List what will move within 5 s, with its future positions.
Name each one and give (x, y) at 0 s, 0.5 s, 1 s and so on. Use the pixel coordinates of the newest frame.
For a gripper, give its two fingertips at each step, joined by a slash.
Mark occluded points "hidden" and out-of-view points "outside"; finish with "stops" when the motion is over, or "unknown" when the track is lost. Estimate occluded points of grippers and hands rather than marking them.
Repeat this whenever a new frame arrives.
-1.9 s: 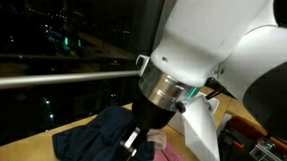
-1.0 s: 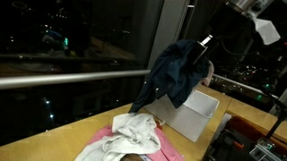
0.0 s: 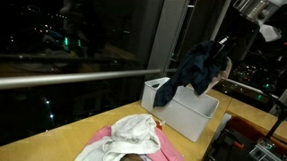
dark blue garment: (194, 71) (191, 68) (189, 66) (182, 83) (181, 87) (182, 89) (186, 90) (180, 102) (180, 105) stops
beige cloth: (219, 76) (213, 74) (207, 72) (199, 89) (198, 94) (198, 95) (202, 94) hidden hidden hidden hidden
gripper: (210, 61)/(210, 61) (213, 48)/(213, 48) (201, 54)/(201, 54) (188, 80)/(188, 80) (188, 86)/(188, 86) (190, 87)/(190, 87) (194, 84)/(194, 84) (194, 82)/(191, 84) (189, 76)/(182, 79) (171, 87)/(160, 94) (144, 106)/(127, 122)

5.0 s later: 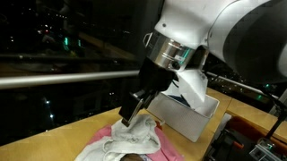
white towel: (135, 135) (134, 135) (133, 138) (134, 139) (137, 134) (149, 126) (153, 123) (161, 109) (170, 94) (178, 82) (185, 82)
white towel: (100, 156) (100, 156) (100, 156) (102, 155) (108, 152) (119, 147) stops
brown plush toy: (131, 159) (131, 159) hidden hidden (145, 158) (152, 153) (153, 152) stops
purple checkered garment: (145, 158) (145, 158) (143, 159) hidden hidden (158, 157) stops
pink cloth: (137, 148) (137, 148) (137, 148) (138, 147) (142, 145) (152, 140) (153, 139) stops
red plush fruit: (155, 128) hidden hidden hidden hidden hidden hidden hidden hidden (164, 123) (164, 123)
gripper: (144, 106)/(127, 122) (138, 126)/(121, 144) (140, 143)/outside (138, 151)/outside (139, 148)/(134, 153) (149, 138)/(149, 138) (154, 130)/(154, 130) (158, 114)/(158, 114) (170, 89)/(170, 89) (184, 78)/(184, 78) (191, 79)/(191, 79)

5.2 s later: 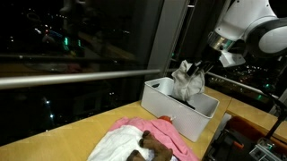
white towel: (187, 81) (189, 83) (182, 96) (179, 101) (179, 101) (179, 101) hidden hidden hidden hidden hidden
white towel: (120, 147) (120, 147) (120, 147) (120, 147) (120, 147) (120, 147) (120, 147) (120, 147) (120, 147) (119, 147) (127, 146)
brown plush toy: (152, 150) (152, 150) (152, 150) (152, 150) (152, 150) (152, 150) (152, 151) (151, 153) (150, 154) (150, 152) (163, 140)
gripper: (193, 78)/(193, 78) (194, 79)/(194, 79) (193, 82)/(189, 84) (190, 79)/(181, 84) (178, 87)/(167, 94) (166, 124)/(151, 138) (161, 154)/outside (159, 159)/outside outside outside (156, 139)/(155, 139)

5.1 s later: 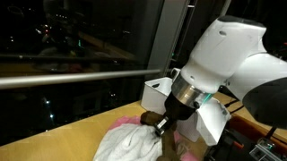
white towel: (129, 145) (149, 131) (166, 113) (180, 96) (200, 72) (207, 60) (197, 69) (188, 78) (179, 91) (176, 96) (176, 96)
brown plush toy: (165, 138) (185, 108) (203, 81) (215, 63) (236, 33) (239, 26) (222, 41) (206, 56) (190, 78) (184, 88) hidden
purple checkered garment: hidden hidden (160, 146) (167, 139) (170, 136) stops
pink cloth: (153, 138) (153, 138) (153, 138) (152, 136) (149, 134) stops
gripper: (158, 133)/(157, 134) (178, 99)/(177, 99) (195, 77)/(194, 77) (208, 61)/(207, 61) (229, 30)/(228, 30) (238, 8)/(237, 8) (212, 34)/(211, 34) (198, 54)/(197, 54) (199, 58)/(194, 60) (192, 63)/(183, 67) (173, 93)/(162, 104)

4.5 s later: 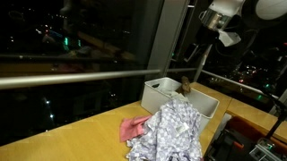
purple checkered garment: (170, 134) (170, 134) (169, 135) (169, 138) (168, 142) (166, 147) (162, 152) (169, 140) (184, 116) (199, 92) (213, 63)
pink cloth: (149, 134) (149, 134) (149, 134) (149, 134) (149, 136) (147, 138) (142, 141) (150, 124) (167, 92) (184, 59) (201, 32)
gripper: (194, 61)/(184, 65) (174, 91)/(163, 101) (164, 100)/(153, 114) (161, 112)/(152, 127) (165, 127)/(156, 142) (161, 136)/(154, 148) (155, 147)/(153, 150) (158, 152)/(158, 152) (171, 119)/(171, 119) (193, 78)/(193, 78) (219, 43)/(219, 43)

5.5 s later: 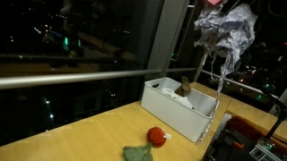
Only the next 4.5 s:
purple checkered garment: (227, 35) (231, 18) (228, 10) (211, 32) (202, 61) (203, 76) (198, 75) (191, 77) (187, 89) (186, 93)
pink cloth: (217, 6) (226, 6) (224, 5) (203, 13) (189, 30) (190, 49) (186, 52) (178, 59) (167, 78) (164, 84)
gripper: (226, 19)/(226, 19) outside outside (208, 7)/(207, 7) (197, 50)/(196, 50) (201, 64)/(200, 64) (197, 60)/(197, 60) (198, 52)/(192, 54) (196, 51)/(187, 56) (177, 77)/(165, 85)

